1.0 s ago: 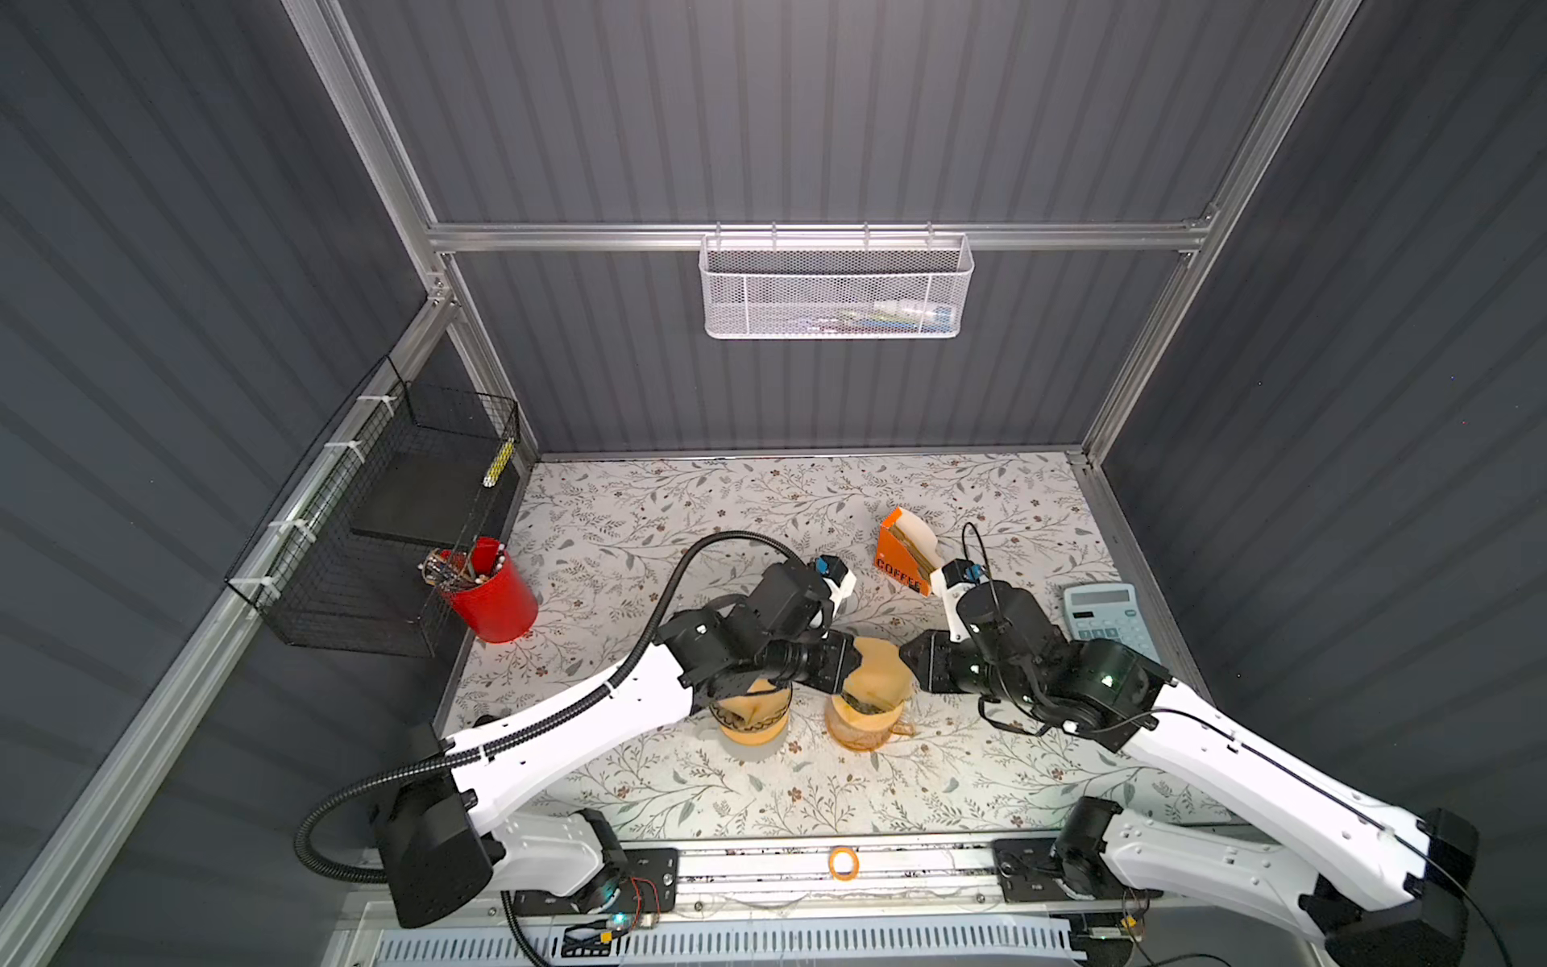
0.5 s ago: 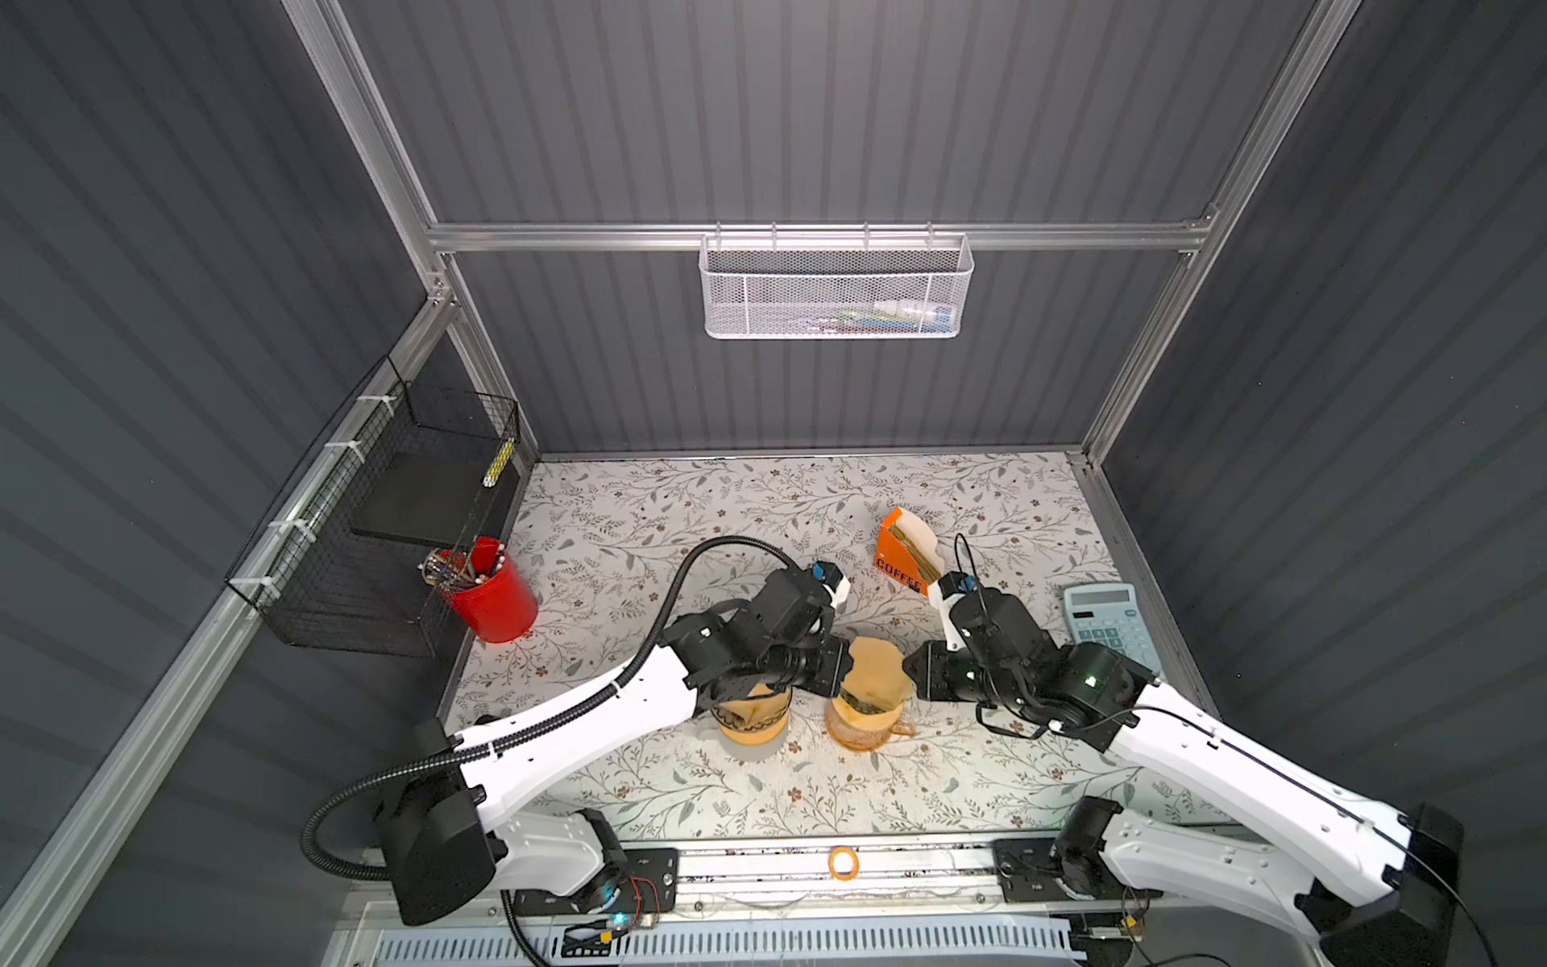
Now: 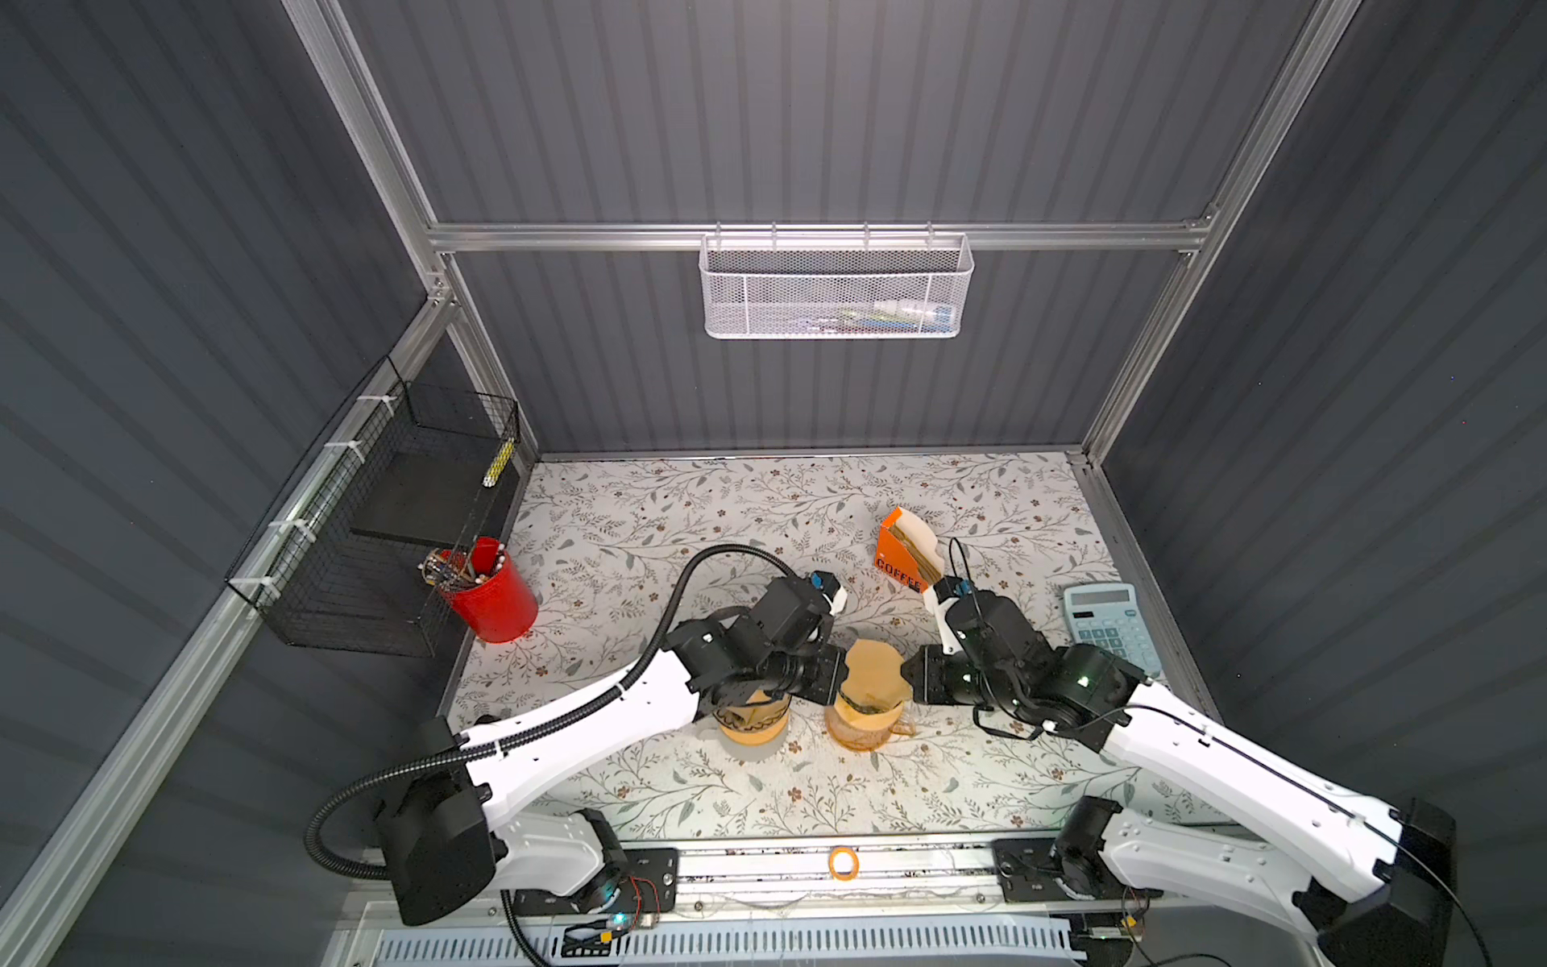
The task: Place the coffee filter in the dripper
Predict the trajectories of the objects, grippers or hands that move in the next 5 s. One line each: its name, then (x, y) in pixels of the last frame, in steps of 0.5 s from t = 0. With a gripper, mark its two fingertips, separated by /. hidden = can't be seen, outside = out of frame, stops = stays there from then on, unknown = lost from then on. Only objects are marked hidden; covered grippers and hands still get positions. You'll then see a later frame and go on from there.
robot's left gripper: (841, 671)/(846, 672) (841, 670)/(846, 672) (842, 666)/(847, 668) (838, 652)/(844, 654) (737, 571)/(802, 576) (637, 552)/(700, 537) (561, 583)/(618, 558) (556, 581)/(612, 558) (570, 588)/(625, 572) (587, 591)/(643, 581) (605, 585)/(660, 581)
robot's right gripper: (902, 669)/(904, 669) (901, 669)/(903, 669) (902, 667)/(905, 667) (904, 655)/(909, 655) (938, 595)/(982, 601) (983, 563)/(1039, 580) (1015, 562)/(1069, 585) (1017, 567)/(1073, 587) (1013, 579)/(1070, 592) (1004, 584)/(1062, 589) (1007, 570)/(1065, 575)

